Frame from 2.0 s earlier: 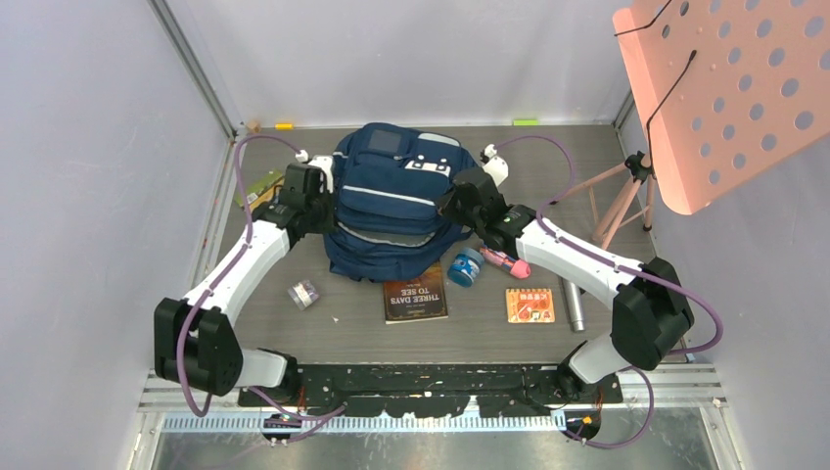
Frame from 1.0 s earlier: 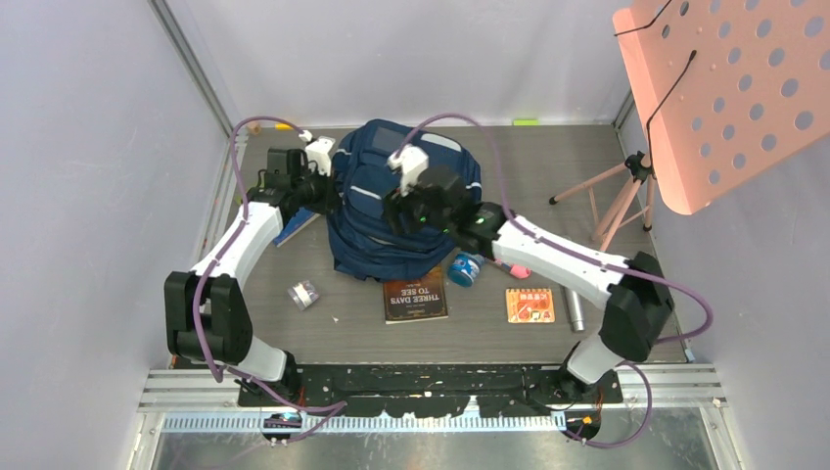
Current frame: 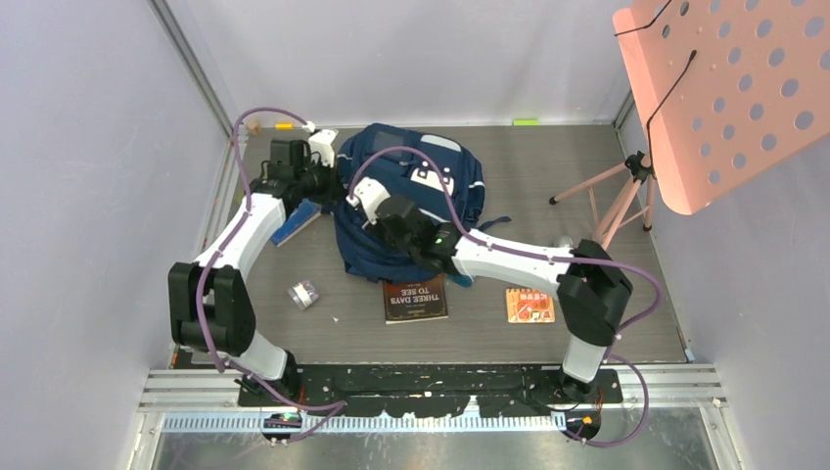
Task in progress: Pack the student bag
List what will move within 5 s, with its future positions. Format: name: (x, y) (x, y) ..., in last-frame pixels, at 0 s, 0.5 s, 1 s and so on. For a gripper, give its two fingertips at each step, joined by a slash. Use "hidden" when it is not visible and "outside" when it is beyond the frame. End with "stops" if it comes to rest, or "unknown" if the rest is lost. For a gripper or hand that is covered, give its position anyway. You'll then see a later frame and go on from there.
navy blue backpack: (406, 203) (411, 210) (411, 216) (410, 219) (407, 229) (409, 231) (411, 229) (412, 229) (407, 234) stops
blue round jar: (463, 270) (469, 273) (473, 274) (477, 275) (481, 281) (481, 281) (480, 279) (478, 279) (478, 281) hidden hidden
robot's left gripper: (344, 192)/(344, 192) (356, 178)/(356, 178) (320, 171)/(346, 181) (344, 201)/(366, 227) (371, 205)/(388, 237) (383, 216)/(383, 216) (373, 204)/(373, 204) (367, 203)/(368, 203) (360, 204)/(361, 204) stops
robot's right gripper: (380, 226)/(380, 225) (388, 227)/(388, 227) (391, 232)/(392, 232) (395, 228)/(395, 227) (394, 238)/(395, 238) (401, 232)/(403, 229) (435, 211)/(463, 203) (480, 252)/(511, 265) (472, 265)/(503, 283) (473, 274)/(500, 291) (465, 280)/(489, 293)

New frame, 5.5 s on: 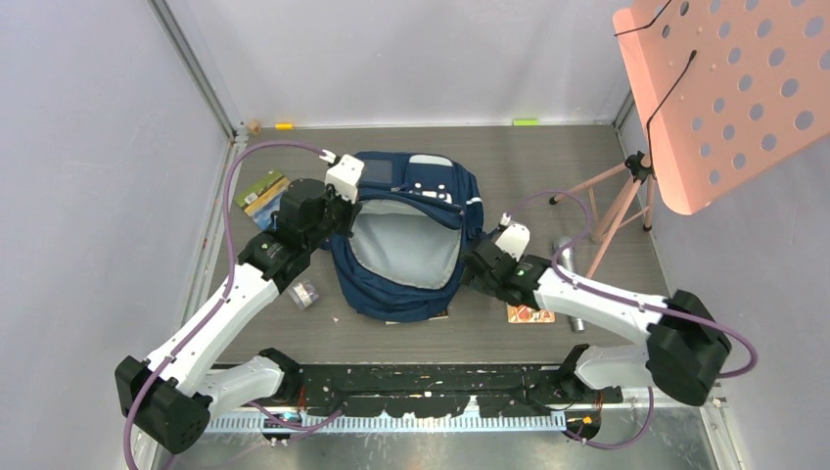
pink-capped tube: hidden hidden hidden hidden hidden (511, 265) (511, 265) (501, 272) (497, 273) (495, 271) (467, 270)
robot's right gripper: (467, 276)/(493, 285) (423, 267)/(449, 268) (405, 229)/(434, 230) (402, 224)/(436, 224) (410, 228)/(445, 221) (483, 231)/(520, 234) (503, 251)/(536, 261) (486, 266)/(514, 275) (483, 275)/(510, 280) (482, 271)/(500, 272) (478, 263)/(496, 264)

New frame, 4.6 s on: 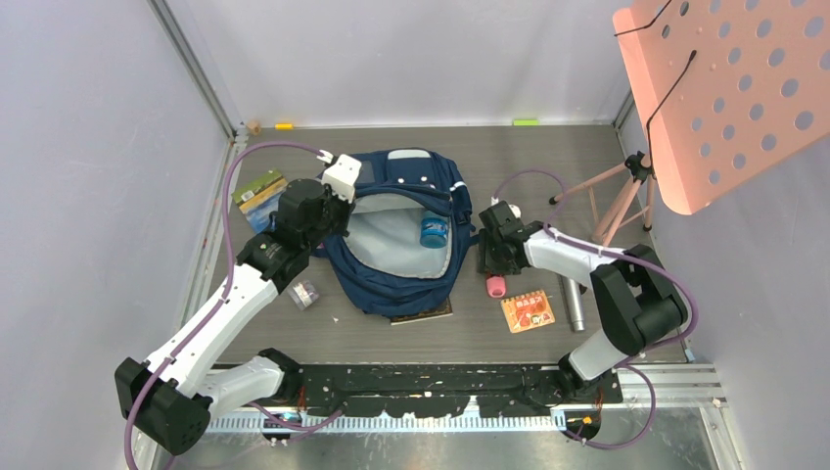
blue round jar: (433, 230) hidden hidden hidden (420, 208) stops
pink-capped tube: (494, 270) (456, 271) (418, 271) (403, 250) (400, 231) (403, 231) (405, 231) hidden (405, 231) stops
robot's right gripper: (483, 272)/(501, 273) (468, 261)/(485, 262) (408, 282)/(422, 281) (392, 236)/(410, 235) (386, 235)/(404, 231) (384, 237)/(412, 230) (387, 225)/(418, 223) (333, 287)/(364, 274) (291, 314)/(321, 293) (286, 298)/(315, 279) (285, 294)/(312, 278)

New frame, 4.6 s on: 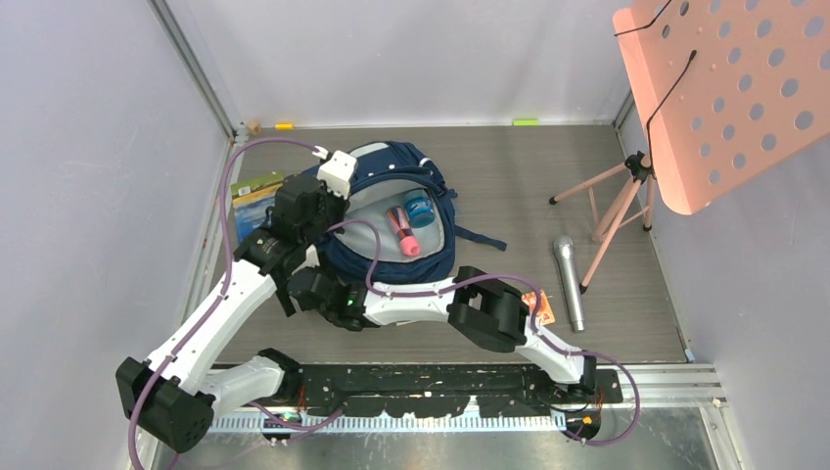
pink-capped tube: (405, 231) (405, 231) (405, 231) (405, 231) (405, 231) hidden hidden (409, 234) (422, 235) hidden hidden
robot's left gripper: (348, 202)/(349, 202) (348, 202)/(348, 202) (349, 202)/(349, 202) (349, 202)/(349, 202) (349, 202)/(349, 202) (349, 202)/(349, 202) (348, 202)/(349, 202) (351, 203)/(352, 203) (393, 230)/(394, 230) (405, 253)/(428, 276) (345, 240)/(380, 254)
robot's right gripper: (282, 293)/(311, 276) (289, 296)/(313, 281) (298, 297)/(317, 284) (357, 256)/(381, 245) (394, 226)/(417, 222) (363, 228)/(384, 223) (350, 225)/(381, 216) (360, 241)/(392, 228) (453, 217)/(494, 216) (460, 222)/(500, 227) (439, 240)/(473, 249)

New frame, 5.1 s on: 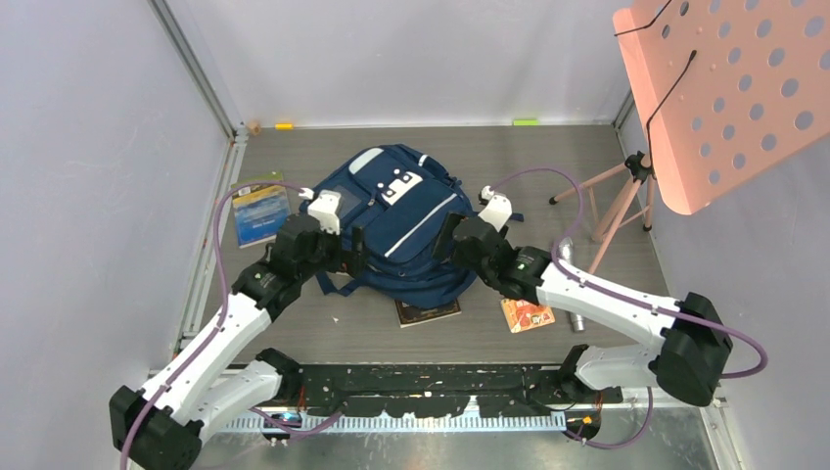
robot's left gripper: (332, 244)/(368, 252) (328, 247)/(363, 251) (358, 247)/(379, 253) (365, 245)/(381, 251) (377, 254)/(378, 255) (395, 269)/(395, 269) (432, 282)/(432, 282) (437, 280)/(451, 287) (371, 248)/(398, 249) (353, 255)/(375, 245) (356, 253)/(375, 242)
robot's right gripper: (433, 242)/(466, 251) (445, 243)/(445, 243) (461, 224)/(461, 224) (459, 226)/(459, 226) (458, 227)/(458, 227) (456, 229)/(457, 229) (454, 232)/(454, 233) (450, 232)/(463, 235) (443, 243)/(467, 246) (421, 282)/(438, 283) (417, 275)/(432, 277)

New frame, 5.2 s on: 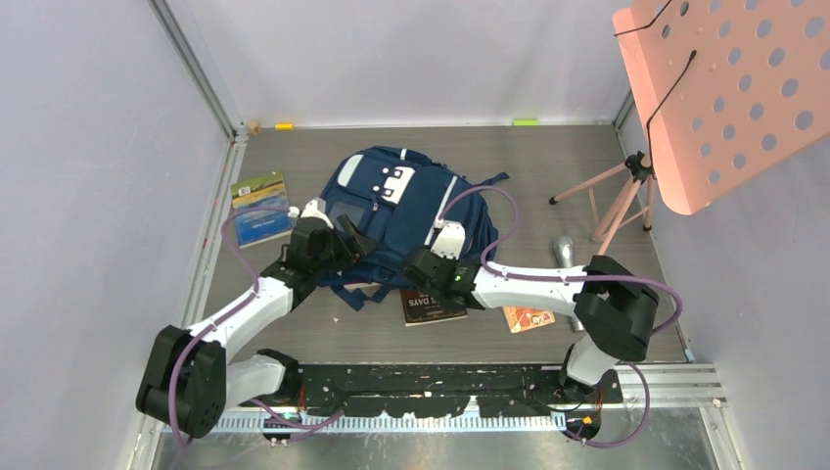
navy blue backpack: (406, 219) (404, 218) (402, 216) (399, 214) (398, 214) (396, 214) (396, 215) (393, 222) (384, 238) (372, 246) (377, 247)
robot's left gripper: (356, 254)/(374, 243) (353, 256)/(371, 245) (341, 253)/(355, 244) (342, 244)/(357, 237) (367, 227)/(396, 238) (416, 223)/(441, 246) (439, 234)/(446, 241) (426, 241)/(426, 241) (387, 256)/(388, 256) (371, 253)/(392, 267) (426, 228)/(448, 246)
robot's right gripper: (420, 275)/(436, 278) (432, 272)/(436, 273) (447, 266)/(448, 266) (471, 253)/(471, 253) (466, 257)/(466, 257) (465, 256)/(465, 256) (466, 256)/(466, 256) (473, 244)/(473, 244) (471, 229)/(471, 229) (465, 238)/(465, 238) (468, 244)/(468, 244)

